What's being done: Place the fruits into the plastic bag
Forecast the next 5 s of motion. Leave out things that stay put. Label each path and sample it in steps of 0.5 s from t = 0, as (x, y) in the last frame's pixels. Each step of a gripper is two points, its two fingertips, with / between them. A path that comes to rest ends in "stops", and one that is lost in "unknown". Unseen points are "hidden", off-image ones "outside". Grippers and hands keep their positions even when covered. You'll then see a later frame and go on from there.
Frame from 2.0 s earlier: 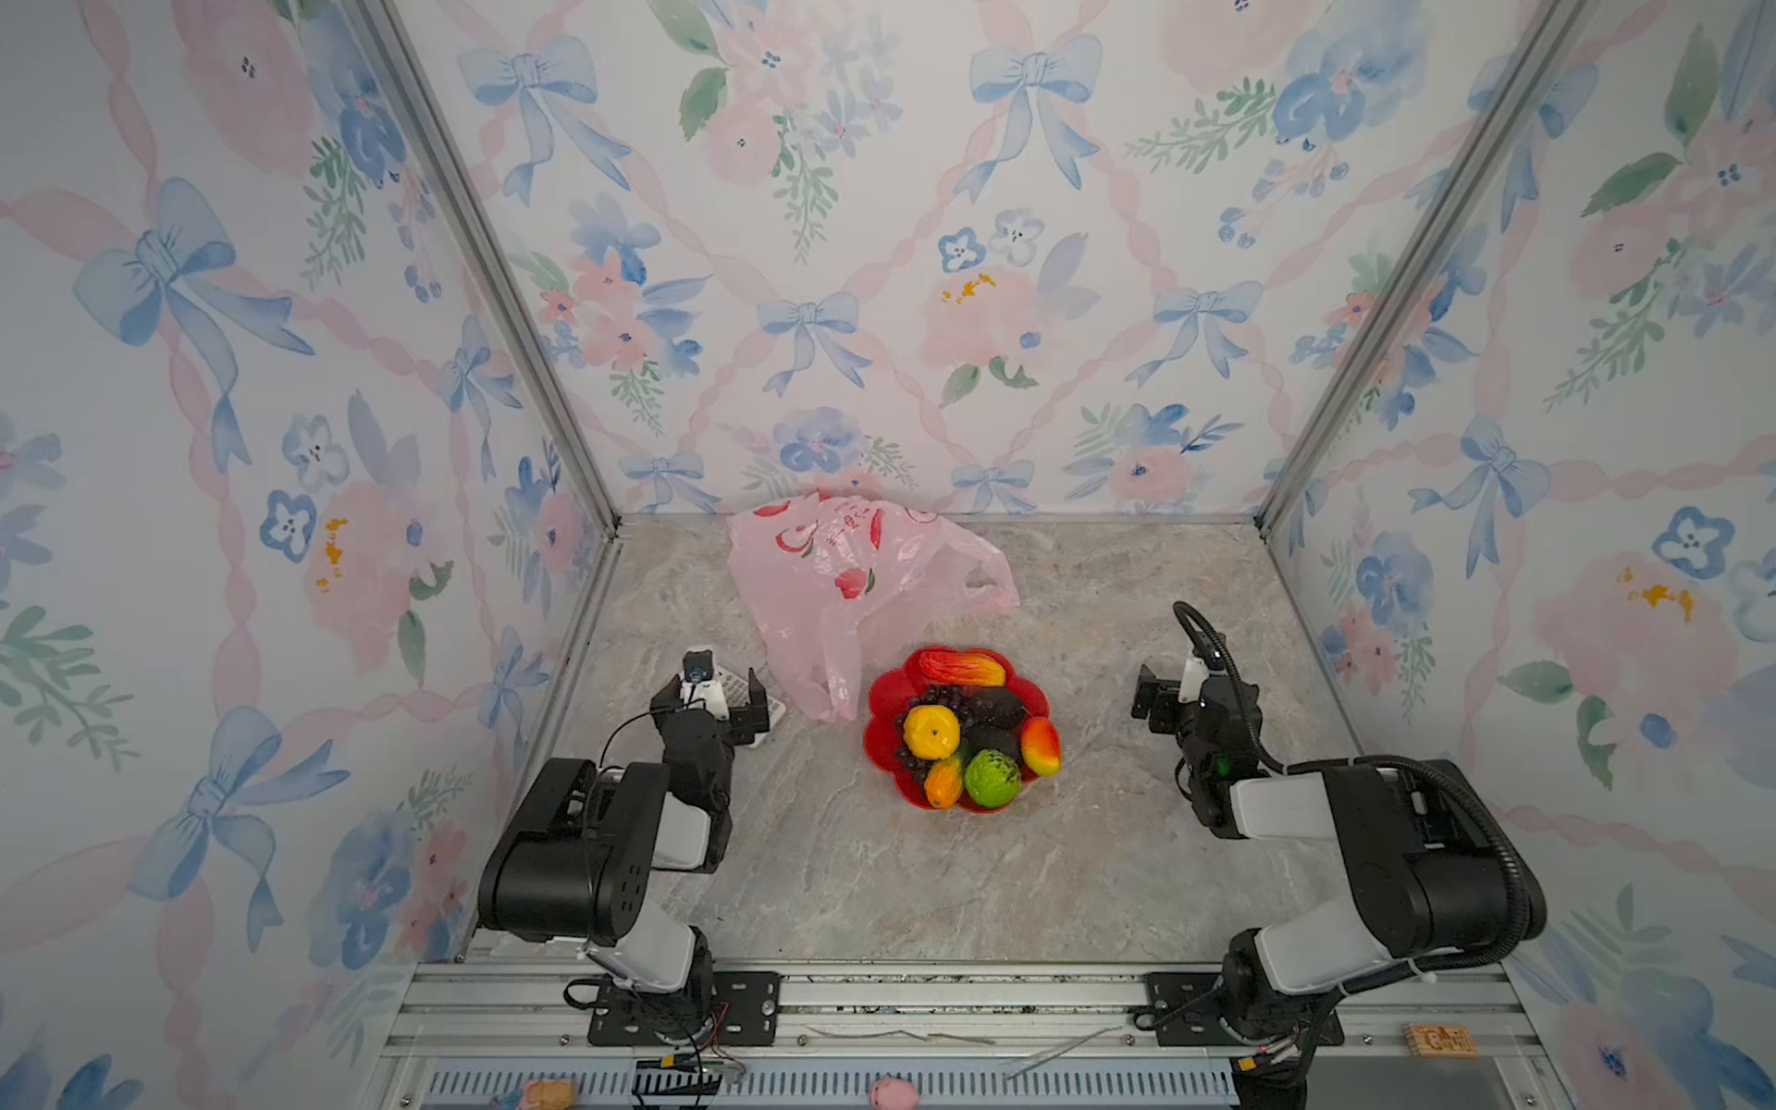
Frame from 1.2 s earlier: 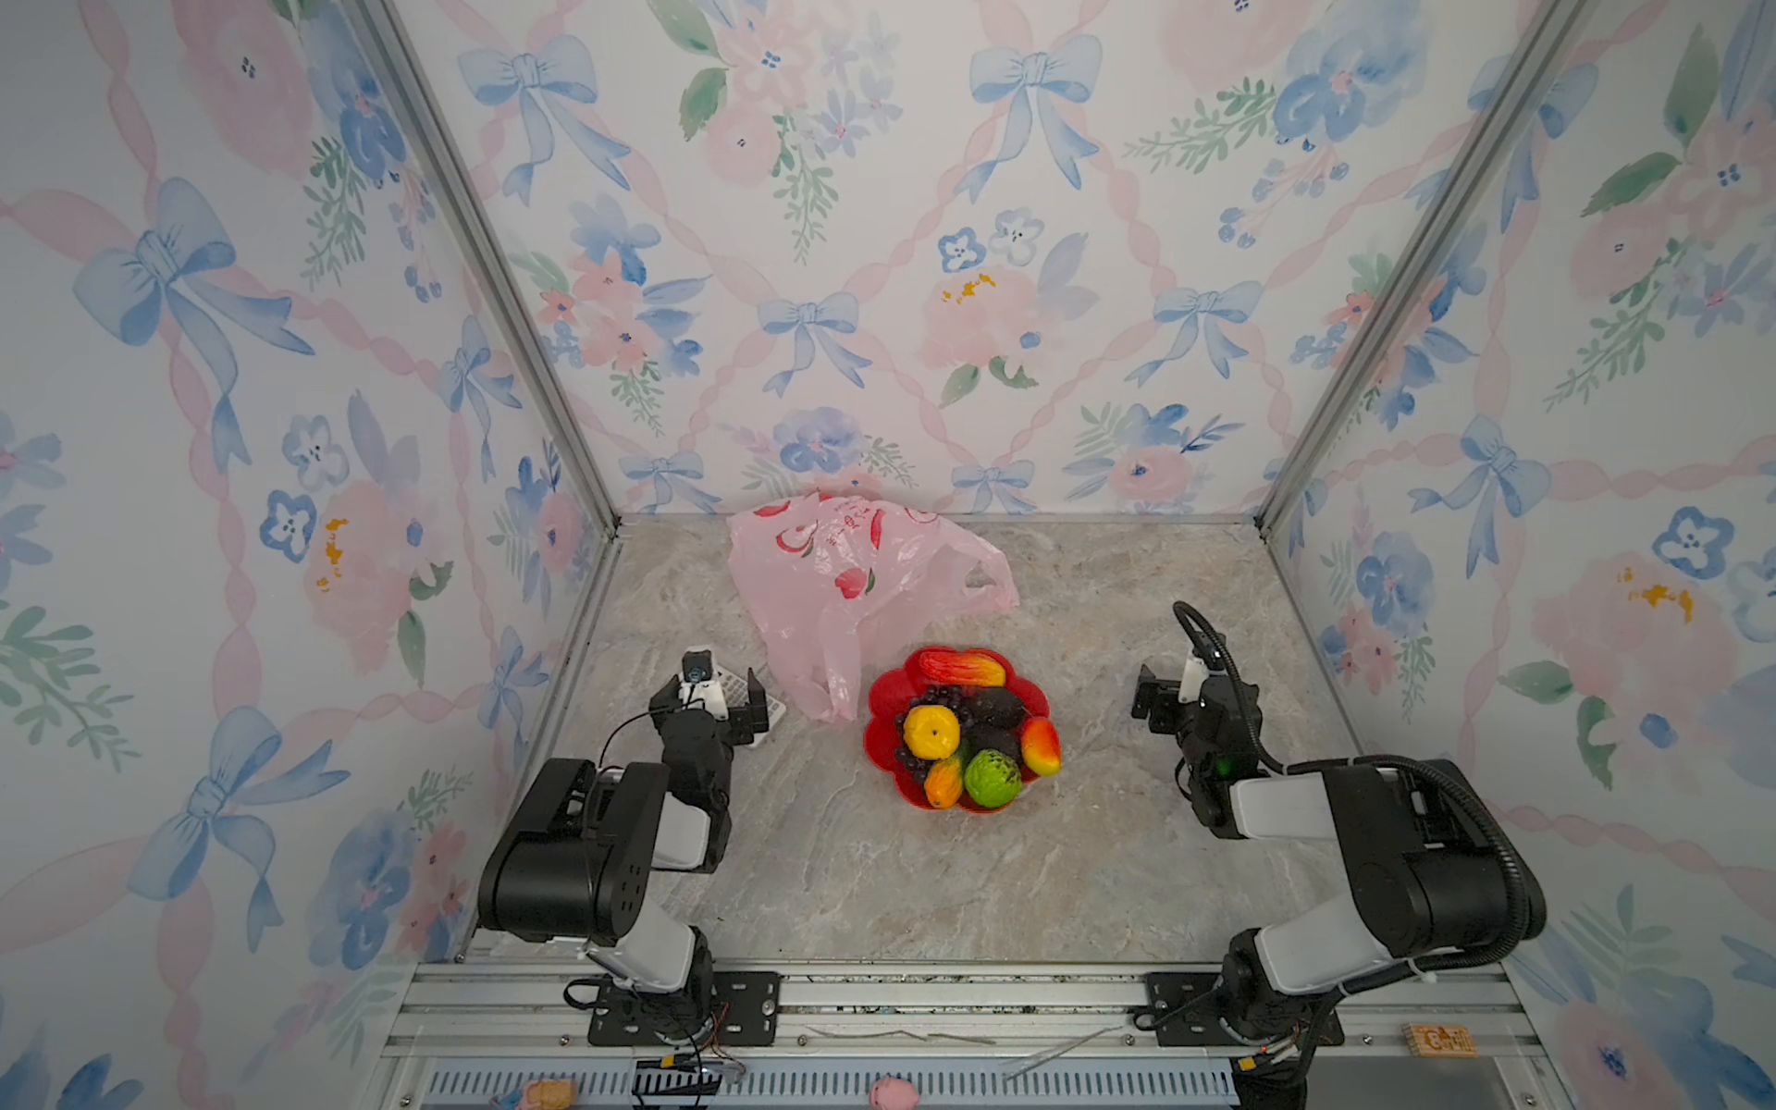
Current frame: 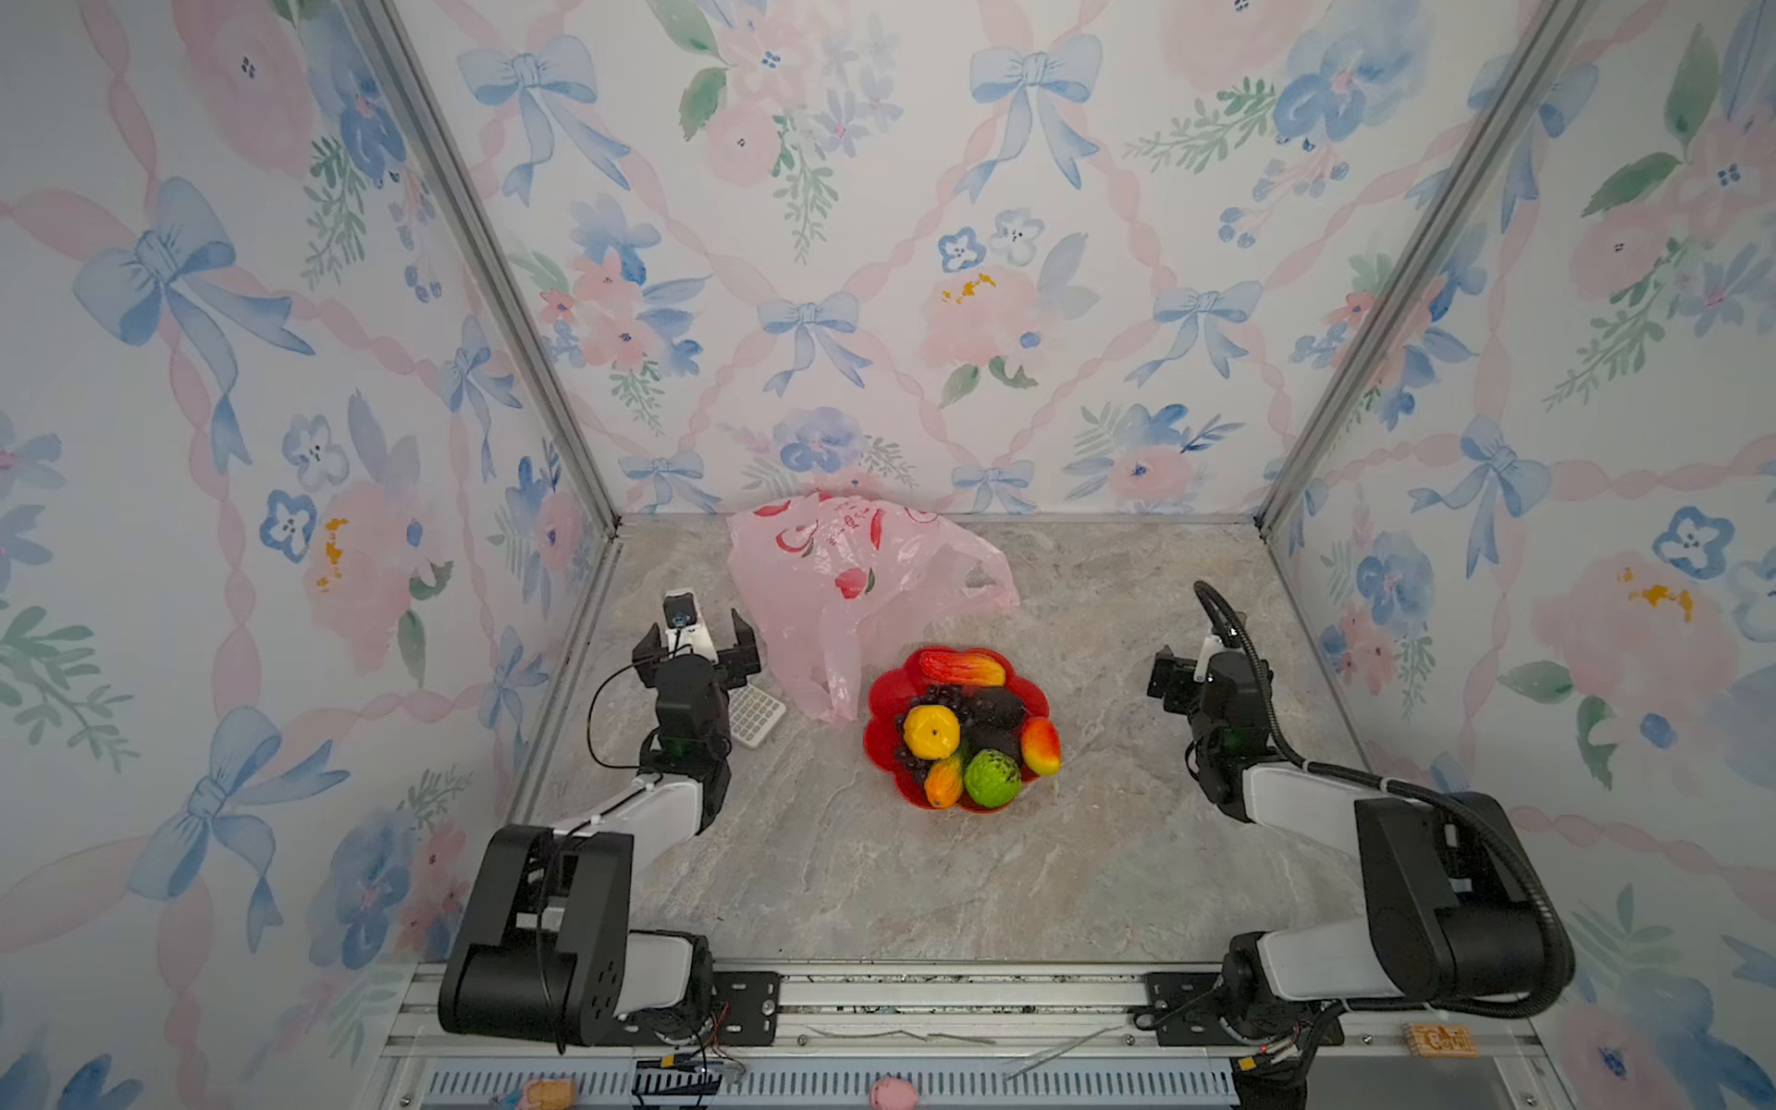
robot's left gripper: (662, 625)/(736, 614) (683, 607)/(751, 579) (778, 650)/(838, 622) (814, 700)/(880, 685) (817, 695)/(881, 691) (830, 697)/(877, 697) (853, 690)/(861, 690) (860, 682)/(862, 682) (861, 681)/(863, 681) (842, 675)/(843, 675) (831, 673)/(832, 672)
robot's right gripper: (1166, 651)/(1237, 662) (1192, 547)/(1260, 577) (1089, 599)/(1146, 626) (1010, 607)/(1066, 618) (998, 606)/(1051, 616) (1009, 609)/(1063, 621) (1017, 624)/(1071, 635) (1013, 620)/(1067, 623) (989, 565)/(1034, 558) (980, 570)/(1012, 570) (972, 569)/(981, 570)

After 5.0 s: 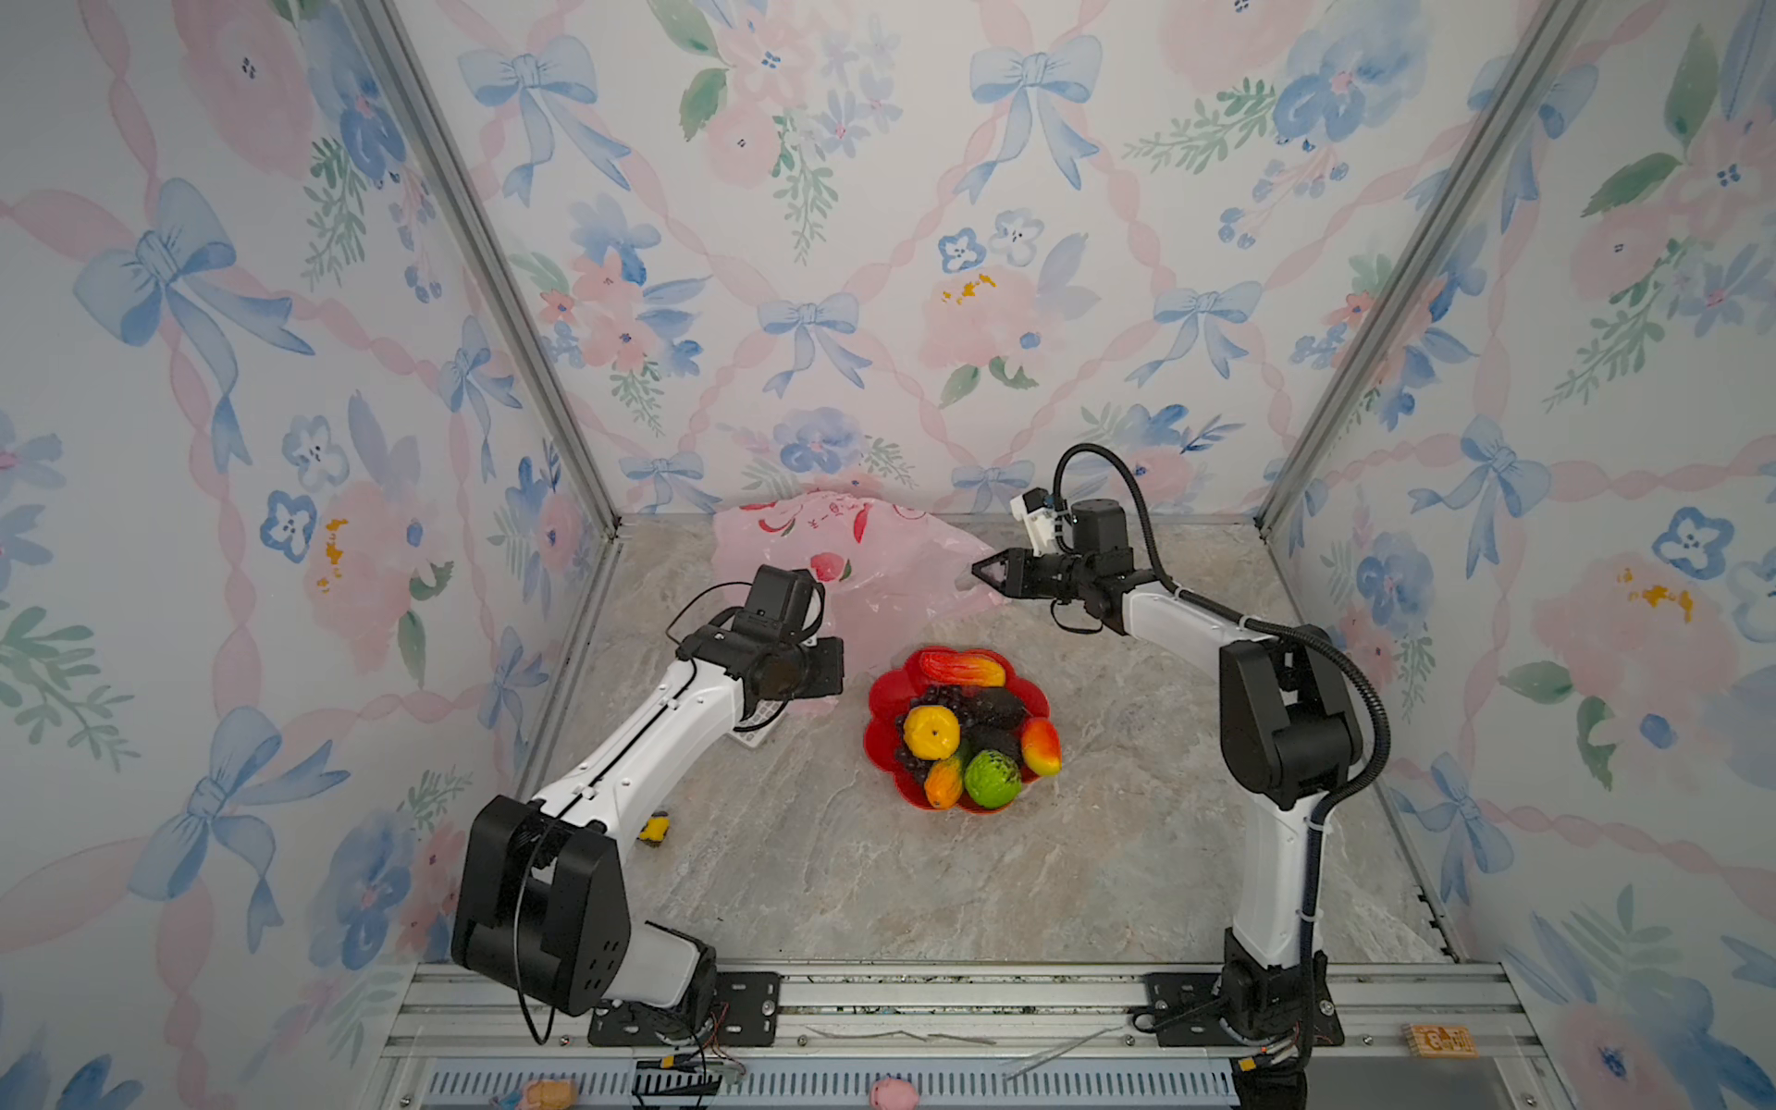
pink plastic bag: (844, 577) (884, 450) (920, 359) (902, 549) (913, 574) (910, 444) (917, 279) (873, 557) (853, 578) (828, 591) (817, 602)
robot's left gripper: (831, 673)/(832, 672) (783, 482)/(784, 482) (866, 320)/(868, 320) (795, 595)/(797, 595) (795, 526)/(796, 525) (798, 354)/(799, 353) (776, 414)/(779, 414) (774, 577)/(776, 576) (761, 598)/(762, 598) (743, 621)/(745, 621) (744, 690)/(745, 689)
robot's right gripper: (972, 569)/(981, 570) (995, 420)/(996, 420) (1104, 272)/(1107, 271) (1033, 572)/(1035, 572) (1030, 484)/(1032, 484) (1004, 335)/(1006, 335) (1028, 399)/(1030, 398) (992, 542)/(994, 542) (982, 540)/(984, 540) (968, 533)/(970, 533) (952, 570)/(954, 570)

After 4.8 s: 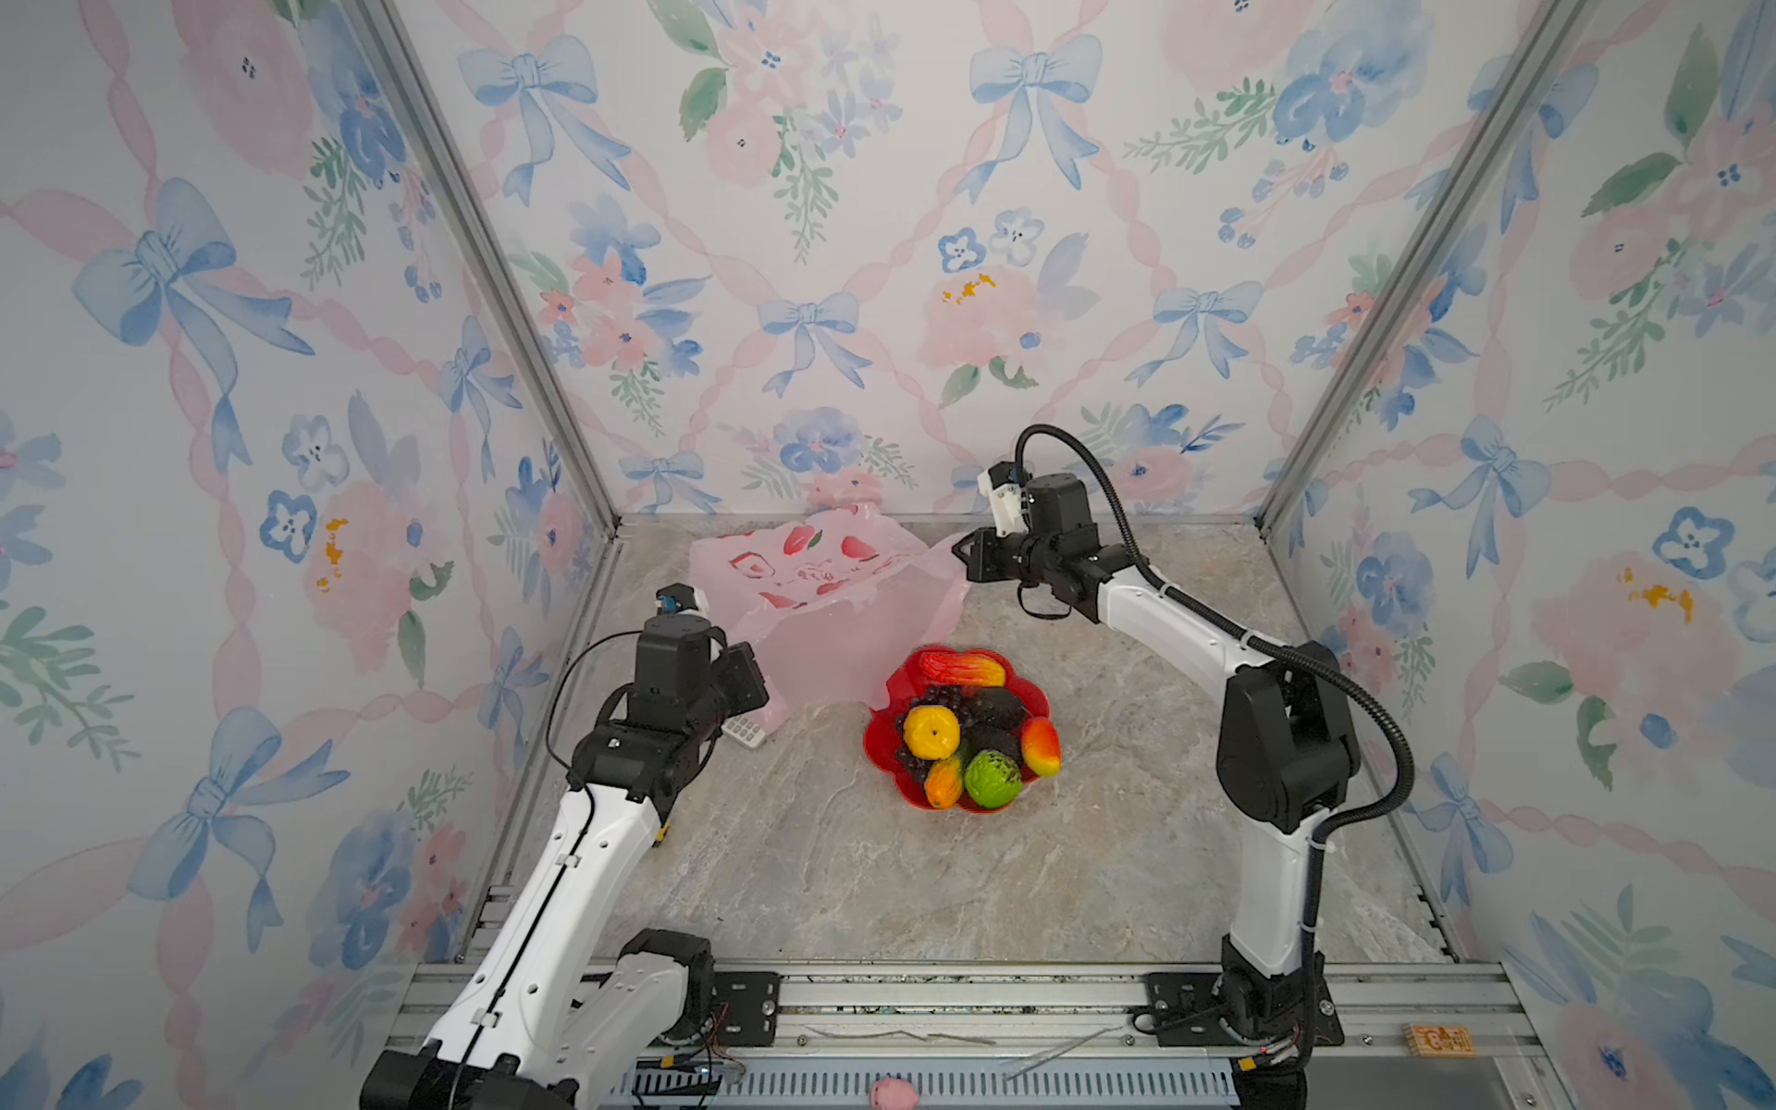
robot's left gripper: (745, 660)/(746, 660) (741, 697)/(743, 697) (747, 727)/(749, 726) (763, 723)/(764, 722) (776, 717)/(778, 716) (780, 715)/(781, 714) stops
robot's right gripper: (952, 548)/(953, 548) (944, 560)/(945, 560) (954, 602)/(955, 602) (961, 588)/(963, 588) (968, 579)/(976, 579) (966, 567)/(1003, 569) (1005, 537)/(1052, 541) (1014, 686)/(1081, 687) (920, 759)/(986, 738) (896, 766)/(959, 738) (902, 758)/(963, 727)

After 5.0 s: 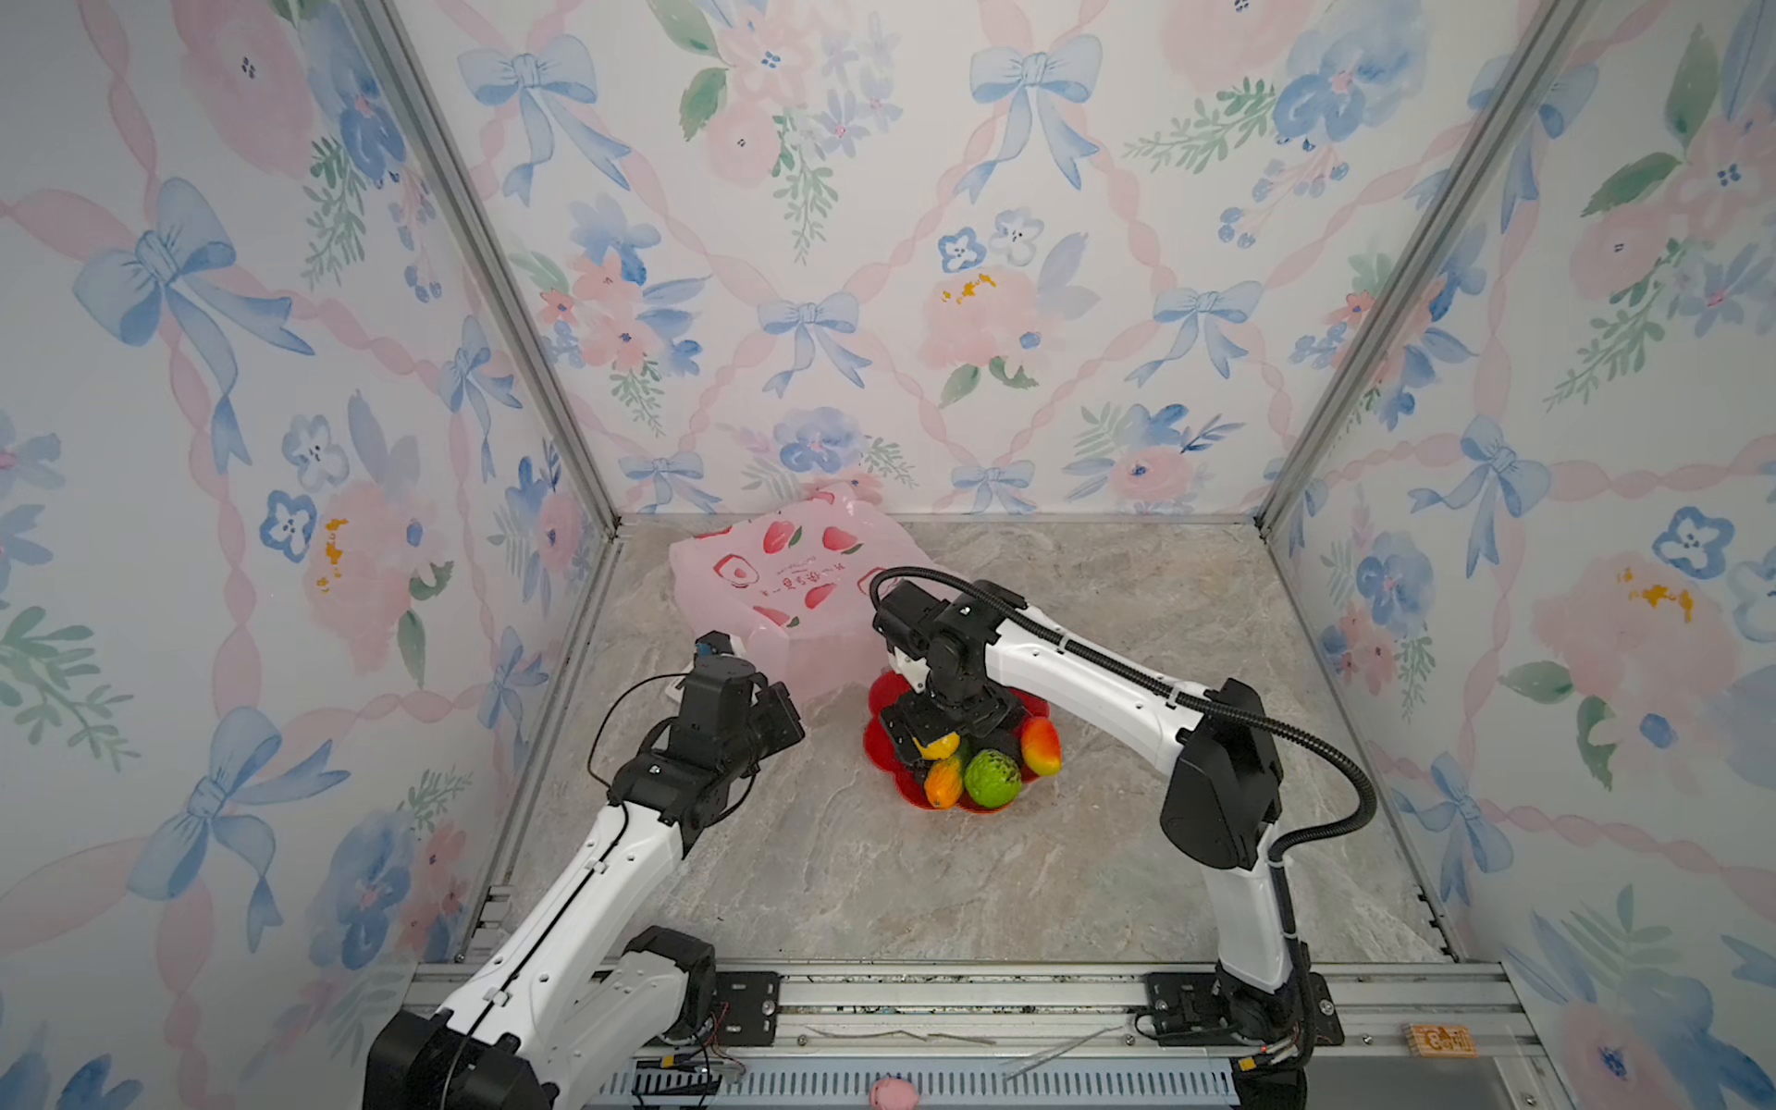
round yellow fruit: (932, 730) (932, 730) (932, 730) (932, 730) (937, 728) (946, 699) (899, 663) (852, 666) (854, 641) (858, 613) hidden
robot's left gripper: (789, 705)/(791, 704) (791, 707)/(792, 706) (792, 708)/(793, 707) (792, 708)/(793, 707) (792, 708)/(793, 707) (796, 697)/(798, 696) (802, 676)/(803, 675) (814, 667)/(816, 666) (834, 662)/(835, 661) (858, 644)/(860, 643) (887, 644)/(888, 643)
robot's right gripper: (902, 758)/(963, 727) (904, 758)/(961, 728) (905, 752)/(958, 724) (912, 747)/(951, 726) (916, 743)/(954, 727) (927, 705)/(963, 709) (885, 663)/(912, 680) (840, 661)/(864, 681) (833, 632)/(854, 656) (842, 600)/(860, 627) (834, 576)/(851, 605)

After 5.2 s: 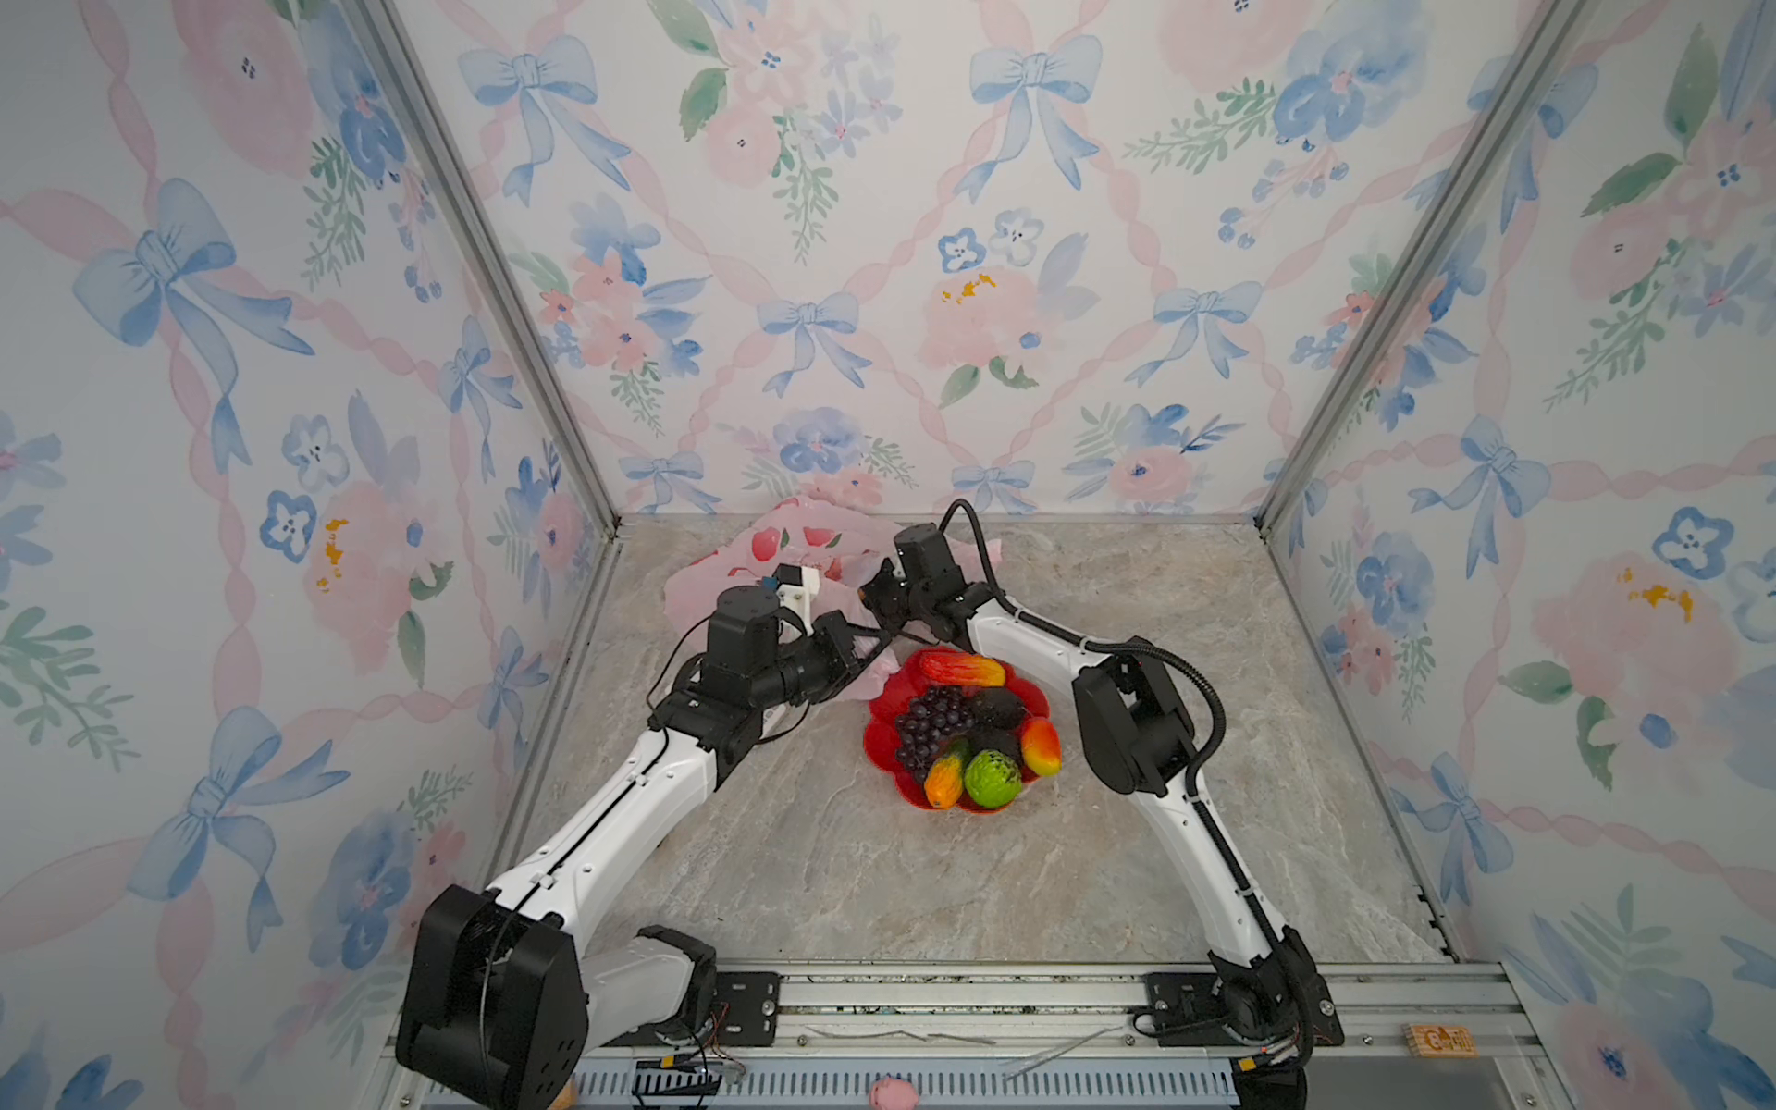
small red-yellow mango: (1041, 744) (1041, 744) (1041, 744) (1041, 744) (1041, 744) (1041, 744) (1040, 744) (1039, 747) (1038, 749) (1027, 708) (935, 630)
robot's left gripper: (889, 638)/(890, 638) (874, 640)/(875, 640) (859, 660)/(860, 659) stops
robot's right gripper: (832, 576)/(852, 609) (836, 543)/(861, 581) (854, 525)/(877, 563) (883, 532)/(908, 574) (988, 650)/(1047, 660) (1034, 753)/(1095, 756) (1017, 734)/(1068, 736) (1014, 748)/(1060, 749) (1019, 748)/(1051, 749) (1006, 701)/(1038, 705) (920, 613)/(941, 632)

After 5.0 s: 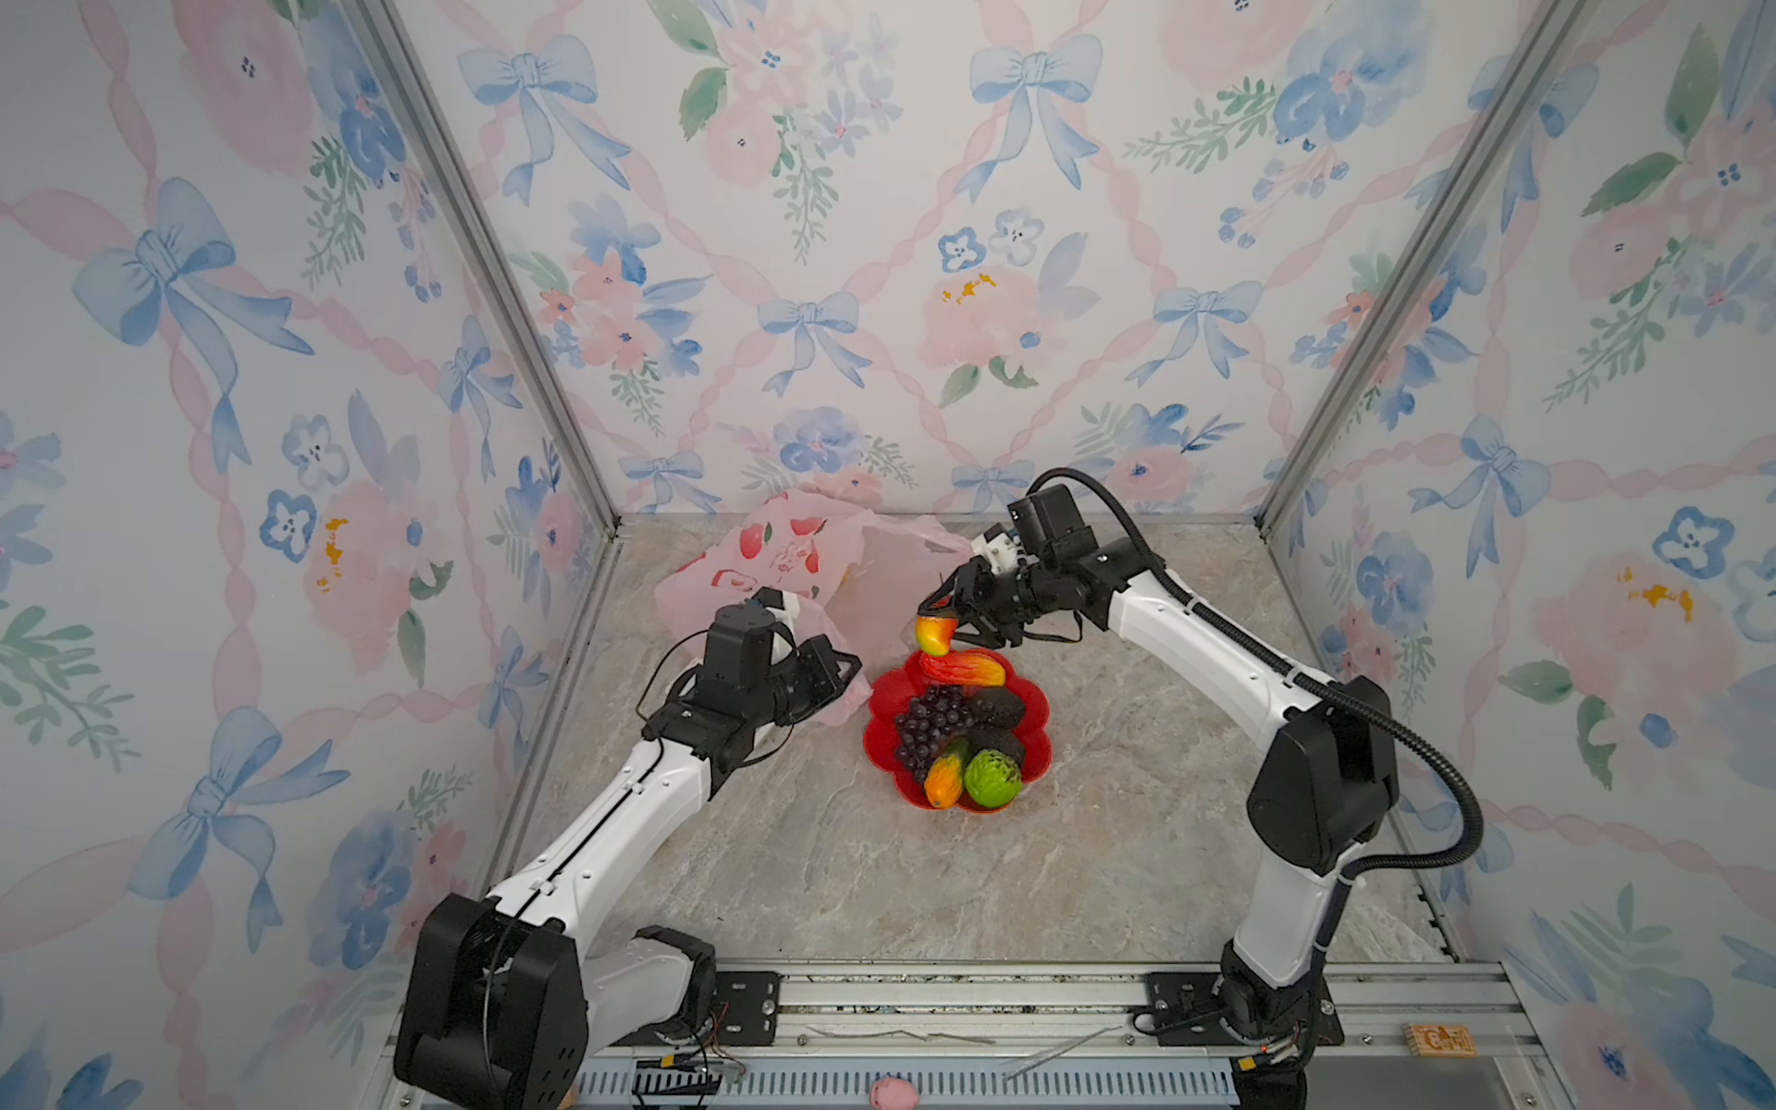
small red-yellow mango: (935, 630) (863, 623) (852, 627) hidden hidden hidden hidden hidden hidden hidden hidden
robot's right gripper: (920, 613)/(941, 632) (845, 610)/(864, 629) (819, 629)/(838, 648) (807, 629)/(825, 649) (797, 613)/(815, 638) (784, 591)/(814, 636) (794, 600)/(827, 644) (847, 583)/(886, 626) (950, 618)/(1012, 638) (975, 777)/(1042, 749) (968, 792)/(1028, 762)

